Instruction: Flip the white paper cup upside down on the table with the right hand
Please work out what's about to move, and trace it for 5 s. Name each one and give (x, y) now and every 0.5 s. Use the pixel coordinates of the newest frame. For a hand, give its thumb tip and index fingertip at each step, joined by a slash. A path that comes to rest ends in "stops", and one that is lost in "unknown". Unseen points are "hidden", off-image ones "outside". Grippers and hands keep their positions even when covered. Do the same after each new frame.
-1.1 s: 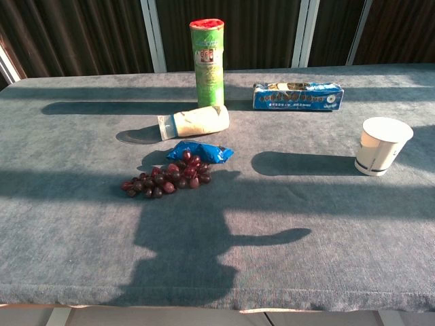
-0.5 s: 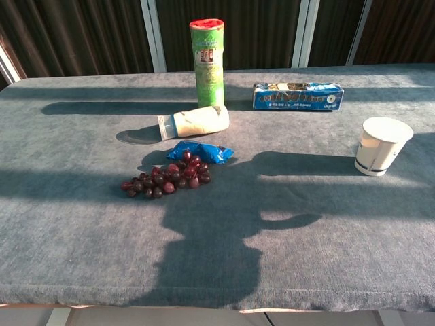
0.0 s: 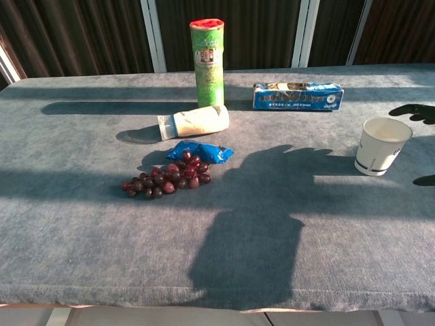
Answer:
white paper cup: (382, 146) (382, 146) (385, 144) (385, 143) (383, 144) (376, 163) (380, 157) (366, 146) stops
right robot hand: (414, 182)/(389, 113) (380, 174)/(364, 109) (374, 164)/(364, 119) (380, 161)/(362, 124) (388, 163)/(358, 126) (385, 181)/(349, 148) (380, 179)/(332, 130) (374, 160)/(341, 99) (398, 165)/(372, 100) (390, 177)/(377, 111) (374, 178)/(367, 120)

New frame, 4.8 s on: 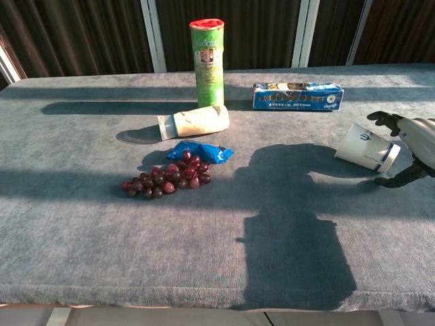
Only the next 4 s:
white paper cup: (366, 148) (366, 148) (368, 131) (361, 121) (364, 129) (361, 150) (352, 154) (348, 153) (347, 152)
right robot hand: (375, 181)/(368, 117) (372, 175)/(366, 124) (377, 153)/(368, 113) (377, 137)/(356, 101) (392, 128)/(351, 108) (381, 144)/(342, 134) (377, 150)/(334, 137) (394, 140)/(340, 90) outside

